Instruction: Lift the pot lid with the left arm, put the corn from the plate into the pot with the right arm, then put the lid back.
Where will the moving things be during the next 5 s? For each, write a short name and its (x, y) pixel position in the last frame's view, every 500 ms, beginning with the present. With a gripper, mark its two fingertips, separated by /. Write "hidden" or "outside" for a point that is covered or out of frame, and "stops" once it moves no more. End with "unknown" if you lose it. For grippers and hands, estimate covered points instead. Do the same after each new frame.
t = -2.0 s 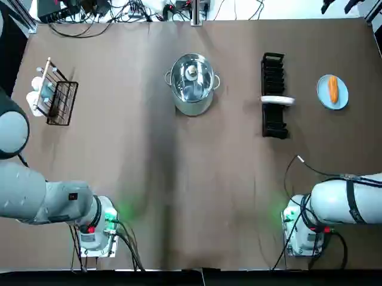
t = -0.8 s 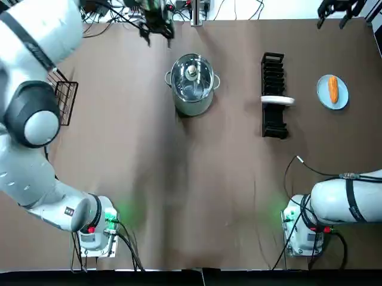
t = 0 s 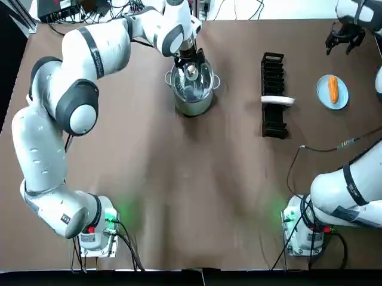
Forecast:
glass pot lid: (192, 77) (192, 77) (192, 77) (192, 77) (189, 75) (168, 51) (148, 58) (143, 70) stops
orange corn cob: (333, 89) (333, 89) (333, 90) (330, 90) (321, 56) (283, 42) (230, 60) (196, 79) (188, 86) stops
left gripper: (182, 73)/(199, 71) (184, 75)/(199, 72) (186, 74)/(197, 72) (188, 74)/(197, 73) (184, 68)/(193, 67) (160, 45)/(170, 44) (141, 51)/(151, 50) (137, 63)/(146, 62) stops
right gripper: (328, 54)/(347, 54) (330, 73)/(346, 73) (330, 87)/(344, 87) (326, 91)/(336, 91) (318, 60)/(327, 57) (278, 44)/(288, 41) (224, 58)/(235, 56) (191, 76)/(201, 76) (184, 85)/(193, 85) (184, 88)/(195, 87) (182, 87)/(196, 87)

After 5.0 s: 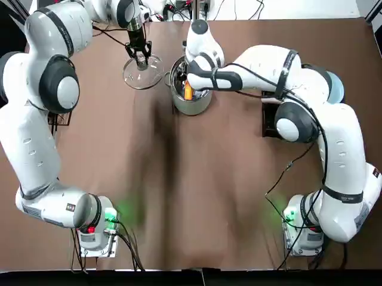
glass pot lid: (144, 71) (142, 68) (156, 60) (185, 65) (192, 75) stops
left gripper: (138, 65)/(147, 64) (137, 61)/(146, 60) (149, 53)/(159, 51) (180, 60)/(189, 57) (188, 70)/(197, 68) (190, 73)/(199, 71) (187, 71)/(196, 69) (185, 72)/(197, 70) (184, 74)/(198, 71) (172, 68)/(188, 65) (138, 50)/(158, 47)
right gripper: (182, 87)/(196, 87) (194, 53)/(209, 57) (223, 29)/(239, 33) (269, 14)/(287, 13) (284, 3)/(304, 5) (306, 21)/(329, 17) (322, 12)/(345, 11) (319, 15)/(342, 14) (316, 19)/(339, 17) stops

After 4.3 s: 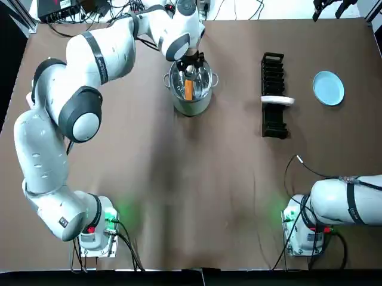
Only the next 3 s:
left gripper: (183, 74)/(198, 71) (150, 56)/(168, 53) (116, 38)/(138, 35) (85, 20)/(109, 18) (81, 21)/(104, 20) (77, 22)/(100, 22) (74, 23)/(97, 23)
right gripper: (315, 21)/(337, 18) (316, 20)/(338, 18) (317, 19)/(340, 17) (318, 18)/(341, 17) (320, 17)/(342, 16) (321, 16)/(344, 15) (322, 16)/(345, 15)

